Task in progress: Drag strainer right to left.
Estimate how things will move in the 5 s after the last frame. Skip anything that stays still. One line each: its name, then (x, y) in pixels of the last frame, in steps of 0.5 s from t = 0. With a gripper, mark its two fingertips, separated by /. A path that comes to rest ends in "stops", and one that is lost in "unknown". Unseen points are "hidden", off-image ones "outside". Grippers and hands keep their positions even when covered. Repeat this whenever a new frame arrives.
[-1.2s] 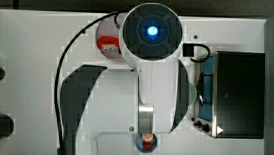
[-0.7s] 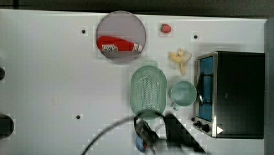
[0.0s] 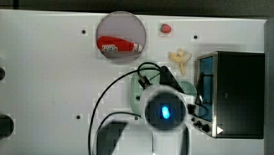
green oval strainer: (148, 92) (148, 92) (145, 92) (140, 92) (136, 91) (122, 93) (97, 96) (87, 92) (82, 89) (69, 91) (57, 94)
gripper: (159, 107)/(146, 86) (148, 105)/(142, 87) (143, 99)/(141, 81) (138, 99)/(135, 82) (126, 99)/(124, 82) (109, 102)/(109, 85) (88, 103)/(87, 86) (81, 103)/(81, 85) (70, 95)/(71, 78) (53, 99)/(54, 81) (48, 101)/(49, 84)

